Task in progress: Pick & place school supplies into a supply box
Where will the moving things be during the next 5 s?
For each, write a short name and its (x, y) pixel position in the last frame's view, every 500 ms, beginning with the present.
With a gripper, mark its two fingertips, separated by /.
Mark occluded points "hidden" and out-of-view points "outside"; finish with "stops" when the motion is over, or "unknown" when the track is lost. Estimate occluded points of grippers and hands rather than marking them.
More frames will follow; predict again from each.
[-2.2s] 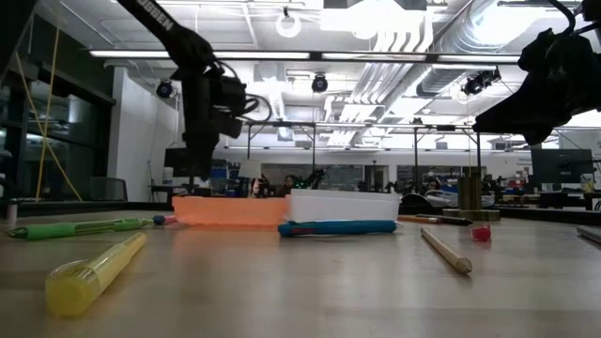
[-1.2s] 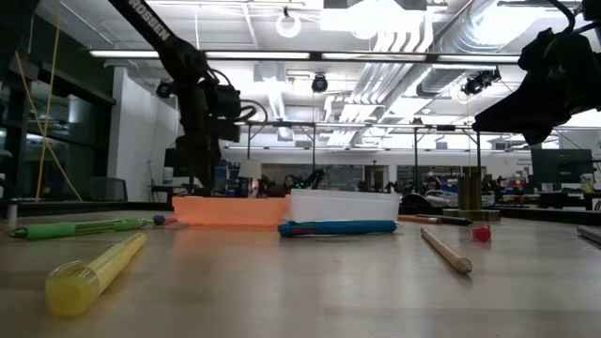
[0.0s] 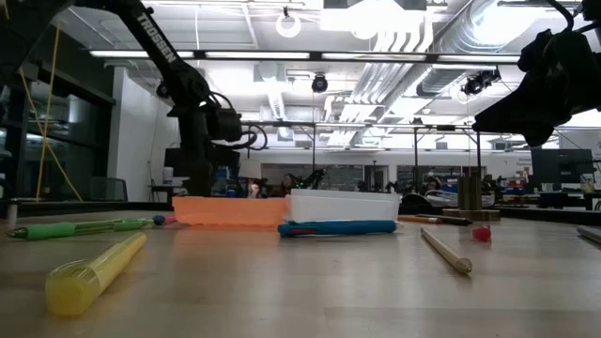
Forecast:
robot's left gripper: (206, 218)/(203, 219) (205, 218)/(203, 220) (204, 218)/(204, 220) (207, 212)/(207, 213) (222, 177)/(222, 177) (247, 151)/(248, 151) (296, 135)/(297, 135) (331, 111)/(333, 109) (337, 104)/(344, 97) (348, 114)/(358, 105) (350, 159)/(360, 155)

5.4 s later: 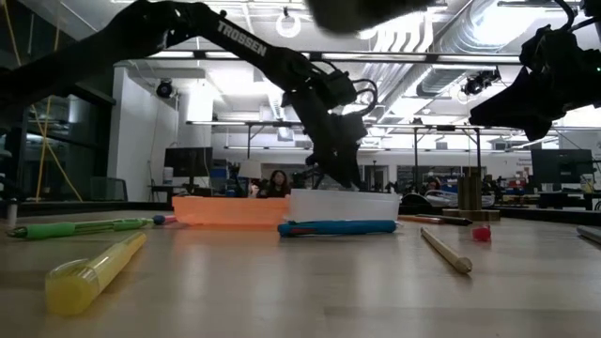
robot's left gripper: (350, 186)/(359, 183) (351, 201)/(360, 200) (345, 206)/(355, 206) (343, 205)/(354, 203) (346, 183)/(356, 180) (314, 189)/(324, 187) (256, 188)/(268, 187) (253, 191)/(259, 190) (251, 179)/(258, 176) (249, 159)/(256, 155) (252, 157)/(259, 151)
robot's right gripper: (470, 115)/(470, 120) (470, 115)/(470, 120) (470, 116)/(470, 121) (470, 116)/(470, 121) (470, 116)/(470, 121) (469, 115)/(470, 121) (469, 114)/(470, 120) (469, 114)/(470, 120) (462, 82)/(463, 89) (446, 65)/(447, 71) (394, 84)/(396, 86)

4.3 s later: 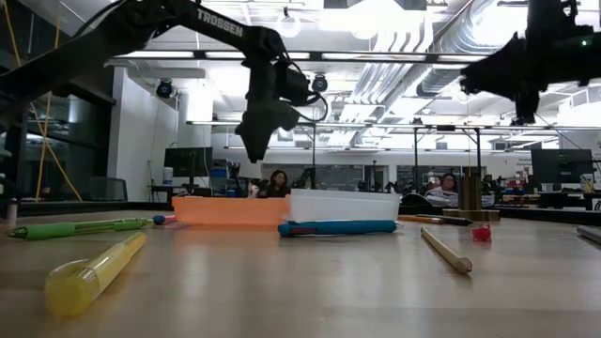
robot's left gripper: (252, 162)/(259, 159) (251, 158)/(258, 153) (249, 158)/(255, 153) (259, 155)/(266, 150) (256, 124)/(264, 117) (264, 92)/(272, 86) (230, 97)/(240, 90) (194, 108)/(205, 100) (193, 119)/(204, 111) stops
robot's right gripper: (457, 72)/(458, 78) (413, 71)/(416, 75) (380, 112)/(381, 112) (360, 153)/(360, 153) (359, 173)/(356, 171) (356, 186)/(353, 184) (351, 183)/(347, 181) (350, 187)/(346, 186) (356, 207)/(351, 205) (356, 221)/(351, 219) (352, 223)/(351, 223)

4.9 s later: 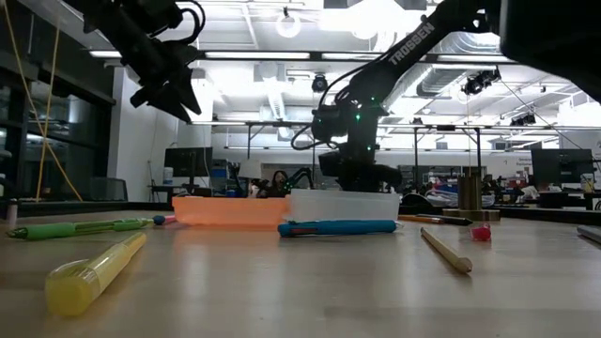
yellow marker: hidden hidden hidden (327, 167) (324, 153) (321, 139) (321, 132) (322, 130) (331, 143) (349, 176) hidden
robot's left gripper: (190, 121)/(201, 114) (190, 121)/(201, 114) (179, 128)/(190, 121) (162, 152)/(173, 147) (150, 159)/(162, 153) (149, 158)/(160, 153) (147, 158)/(156, 153) (157, 121)/(161, 111) (150, 86)/(150, 73) (149, 79)/(147, 66) (149, 79)/(147, 66)
robot's right gripper: (353, 223)/(351, 222) (354, 222)/(353, 222) (340, 198)/(340, 198) (341, 169)/(340, 169) (335, 144)/(335, 144) (334, 134)/(334, 135) (334, 134)/(334, 134) (333, 131)/(333, 131) (328, 138)/(329, 138) (342, 177)/(343, 177) (344, 216)/(346, 215)

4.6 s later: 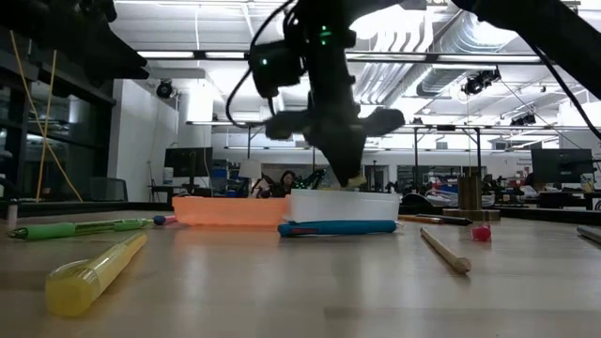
robot's right gripper: (350, 189)/(352, 189) (347, 220)/(350, 219) (341, 221)/(356, 219) (335, 190)/(353, 188) (351, 159)/(367, 156) (356, 158)/(371, 155) (386, 138)/(400, 136) (450, 151)/(466, 150) (434, 175)/(450, 177) (410, 195)/(425, 198) (420, 206)/(434, 206)

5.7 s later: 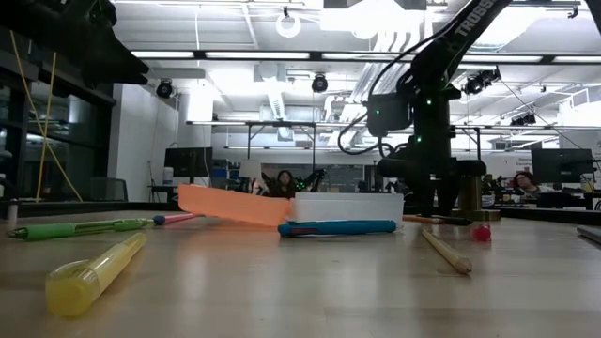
black pen: (445, 220) (446, 220) (451, 220) (437, 208) (410, 171) (372, 123) (353, 105) (345, 101) (339, 123) (337, 157) (338, 186)
robot's right gripper: (432, 236)/(445, 233) (437, 235)/(445, 234) (441, 235)/(442, 234) (425, 211)/(426, 211) (406, 175)/(407, 175) (355, 124)/(355, 124) (345, 108)/(346, 108) (332, 104)/(332, 104) (327, 127)/(328, 127) (324, 162)/(325, 162) (327, 188)/(328, 188)

